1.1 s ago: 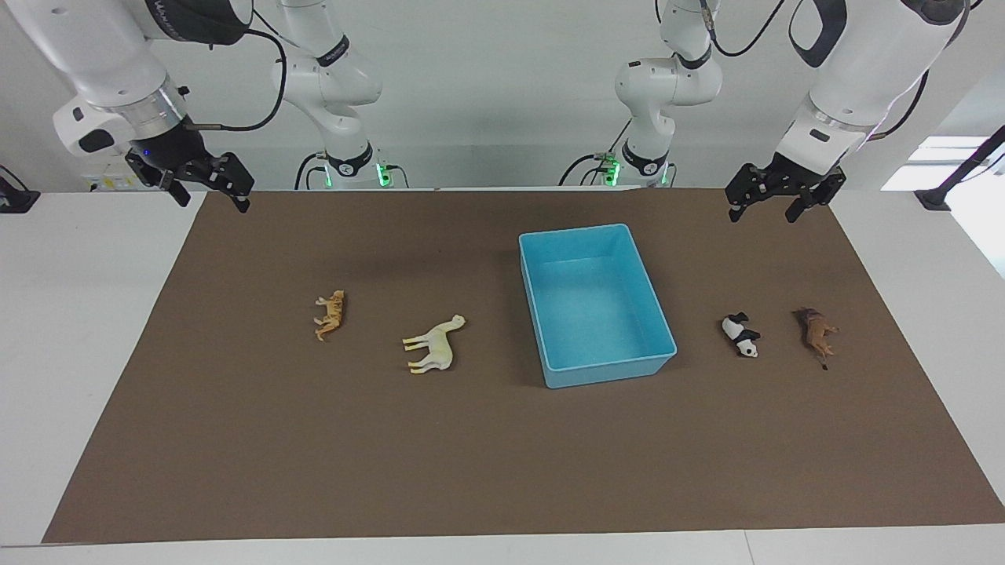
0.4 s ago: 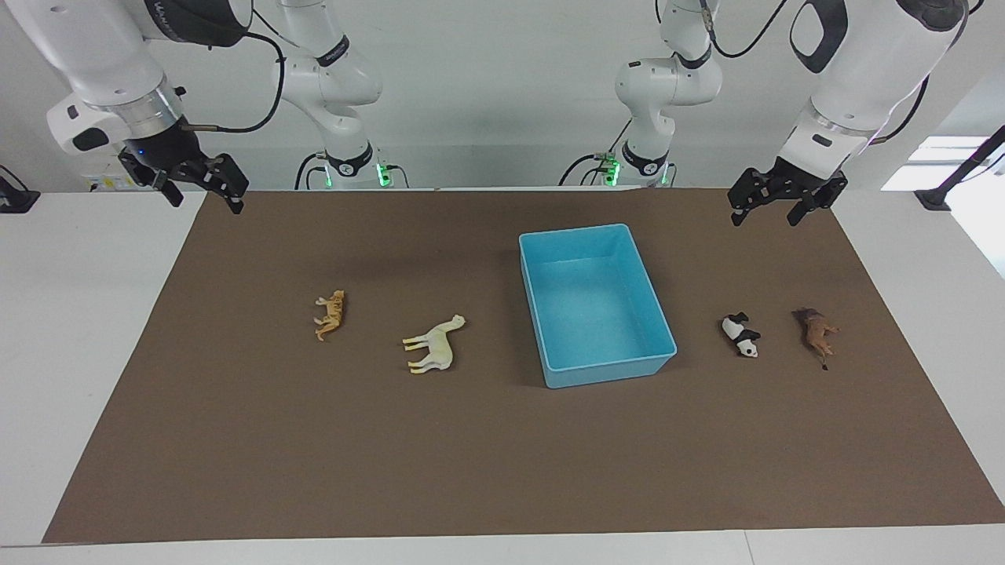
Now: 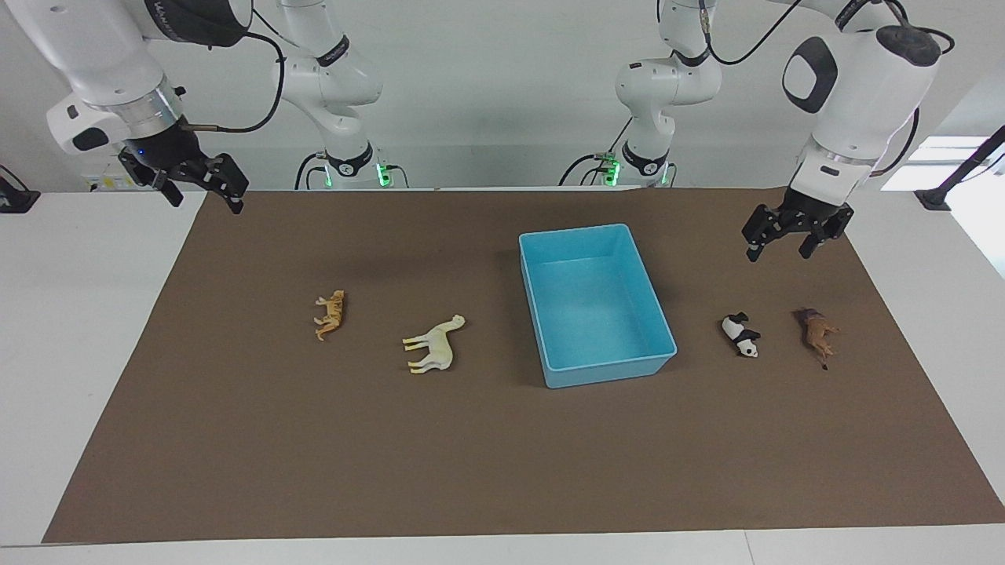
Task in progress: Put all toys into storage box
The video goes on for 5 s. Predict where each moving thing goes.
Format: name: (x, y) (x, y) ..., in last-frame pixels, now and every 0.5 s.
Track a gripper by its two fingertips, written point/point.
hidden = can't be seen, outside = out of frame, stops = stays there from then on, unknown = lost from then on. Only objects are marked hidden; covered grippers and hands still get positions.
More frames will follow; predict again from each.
orange toy tiger: (330, 314) (330, 314) (330, 314) (330, 314) (329, 315) (330, 317) (342, 315) (429, 277) (549, 277) (580, 302) (584, 310)
black and white toy panda: (740, 334) (740, 334) (740, 334) (740, 334) (724, 326) (655, 313) (619, 336) stops
robot's left gripper: (751, 285)/(797, 281) (750, 346)/(789, 339) (733, 355)/(769, 347) (736, 351)/(758, 345) (738, 346)/(760, 339) (636, 327)/(657, 316) (664, 321)/(702, 303) (812, 317)/(862, 312) (804, 318)/(845, 308) (809, 313)/(845, 301) (799, 324)/(831, 313)
robot's right gripper: (182, 203)/(238, 210) (250, 248)/(301, 248) (302, 291)/(347, 287) (307, 311)/(350, 306) (306, 317)/(347, 312) (323, 321)/(344, 321) (337, 316)/(353, 316) (427, 276)/(446, 274) (556, 279)/(572, 277) (554, 296)/(588, 294) (473, 310)/(522, 307)

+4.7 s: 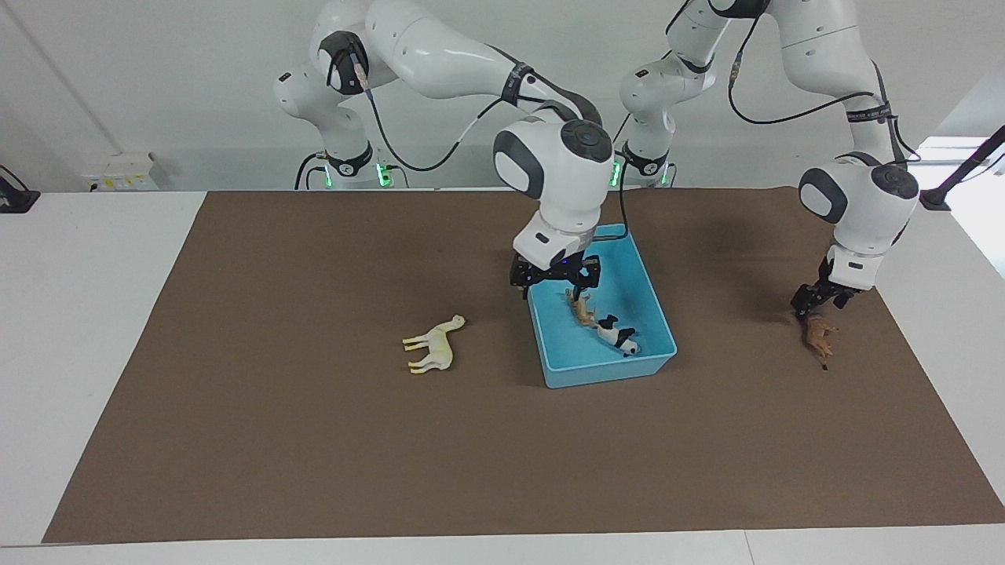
cream toy llama: (435, 345) (435, 345) (435, 345) (435, 345) (438, 339) (478, 304) (556, 269) (582, 274) (570, 272) stops
brown toy lion: (817, 333) (817, 333) (825, 331) (715, 308) (620, 288) (608, 287) stops
robot's left gripper: (803, 319)/(838, 307) (805, 324)/(824, 318) (808, 318)/(825, 312) (657, 286)/(673, 278) (609, 278)/(639, 262) (690, 243)/(734, 227) (732, 212)/(784, 206) (734, 215)/(786, 212) (733, 216)/(785, 215) (737, 218)/(790, 217) (747, 215)/(801, 213)
robot's right gripper: (529, 296)/(575, 298) (436, 329)/(484, 321) (420, 354)/(461, 342) (423, 353)/(449, 344) (429, 344)/(448, 338) (485, 291)/(506, 287) (568, 272)/(586, 268) (572, 275)/(605, 270) (469, 300)/(525, 297) (301, 349)/(363, 343) (192, 281)/(255, 281)

